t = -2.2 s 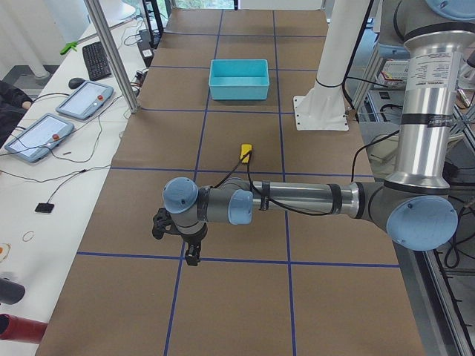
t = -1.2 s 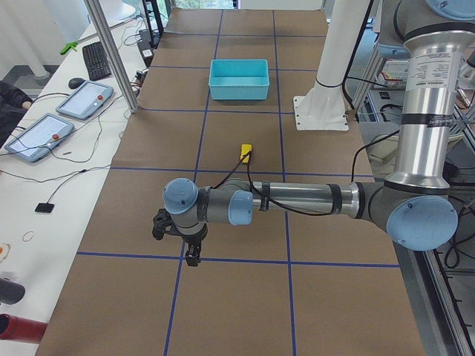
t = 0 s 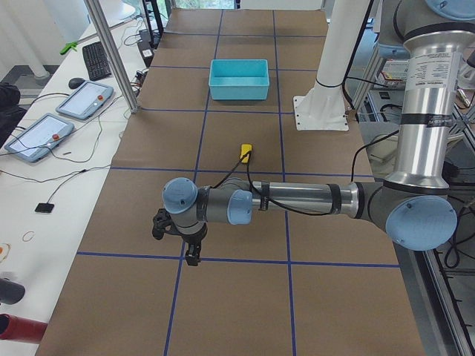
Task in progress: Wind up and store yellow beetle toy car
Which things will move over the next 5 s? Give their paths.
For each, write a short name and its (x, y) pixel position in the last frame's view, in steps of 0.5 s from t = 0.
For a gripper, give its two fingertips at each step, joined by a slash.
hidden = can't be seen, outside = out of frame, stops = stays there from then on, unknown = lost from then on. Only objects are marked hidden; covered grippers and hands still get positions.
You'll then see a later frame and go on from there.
robot's left gripper: (198, 260)/(203, 234) (195, 257)/(200, 231) (189, 247)/(196, 222) (179, 222)/(188, 198) (189, 168)/(203, 152) (210, 143)/(229, 135) (219, 131)/(238, 128) (228, 127)/(248, 125) (238, 130)/(256, 130) (240, 136)/(258, 137) (238, 143)/(256, 144)

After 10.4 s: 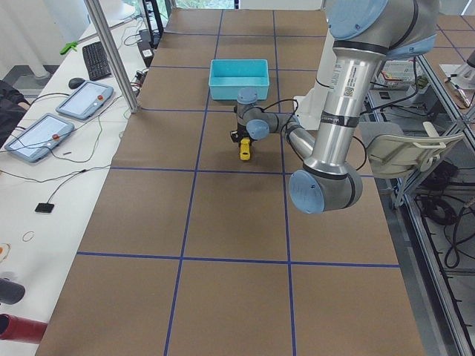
yellow beetle toy car: (245, 150) (245, 151) (246, 156) (247, 162) (249, 167) (250, 173) (251, 174) (251, 176) (252, 174) (251, 149) (250, 123)
robot's left gripper: (240, 146)/(250, 145) (240, 148)/(250, 147) (241, 152)/(251, 151) (242, 158)/(252, 157) (244, 164)/(253, 163) (245, 169)/(255, 168) (246, 174)/(257, 172) (248, 178)/(258, 177) (243, 180)/(259, 177) (240, 180)/(259, 177) (230, 184)/(249, 179)

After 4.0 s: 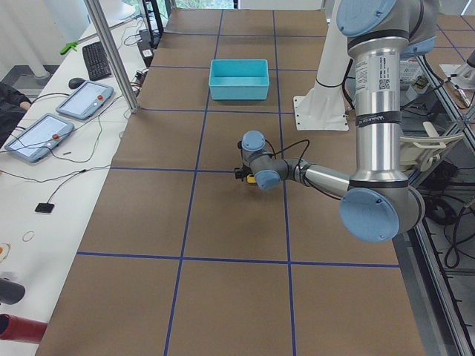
yellow beetle toy car: (252, 177) (251, 151) (250, 125) (249, 107) stops
robot's left gripper: (244, 180)/(259, 177) (240, 180)/(259, 177) (231, 183)/(250, 179) (216, 195)/(236, 186) (205, 220)/(220, 202) (199, 238)/(208, 215) (210, 258)/(214, 232) (216, 268)/(219, 241) (217, 263)/(219, 236) stops
robot's right gripper: (236, 8)/(235, 2) (236, 8)/(235, 2) (236, 8)/(235, 2) (236, 7)/(235, 1) (235, 7)/(234, 0) (236, 9)/(232, 2) (238, 12)/(232, 5) (231, 14)/(223, 6) (232, 25)/(223, 18) (240, 41)/(228, 35) (251, 57)/(236, 53)

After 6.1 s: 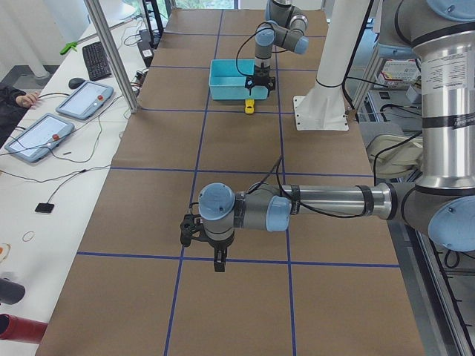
yellow beetle toy car: (249, 107) (249, 107) (249, 107) (249, 107) (249, 107) (248, 107) (249, 102) (249, 89) (246, 76) (243, 77) (241, 79)
robot's right gripper: (267, 96)/(251, 95) (263, 99)/(247, 97) (257, 100)/(241, 98) (253, 101)/(238, 100) (253, 105)/(237, 104) (252, 107)/(240, 107) (252, 106)/(244, 106) (256, 89)/(248, 89) (248, 73)/(240, 73) (246, 73)/(238, 73) (244, 78)/(237, 78)

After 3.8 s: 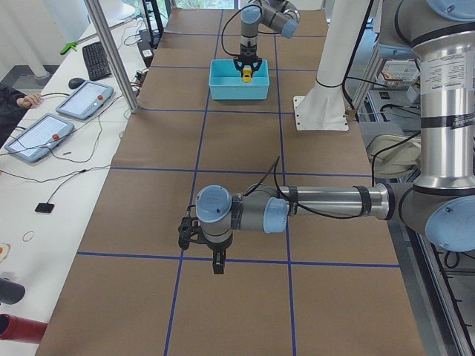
yellow beetle toy car: (246, 75) (244, 77) (241, 78) (239, 80) stops
robot's right gripper: (251, 77)/(242, 77) (246, 72)/(238, 71) (244, 77)/(237, 77) (245, 79)/(237, 79) (245, 69)/(231, 69) (234, 37)/(220, 34) (233, 10)/(225, 4) outside outside (241, 1)/outside (237, 5)/outside

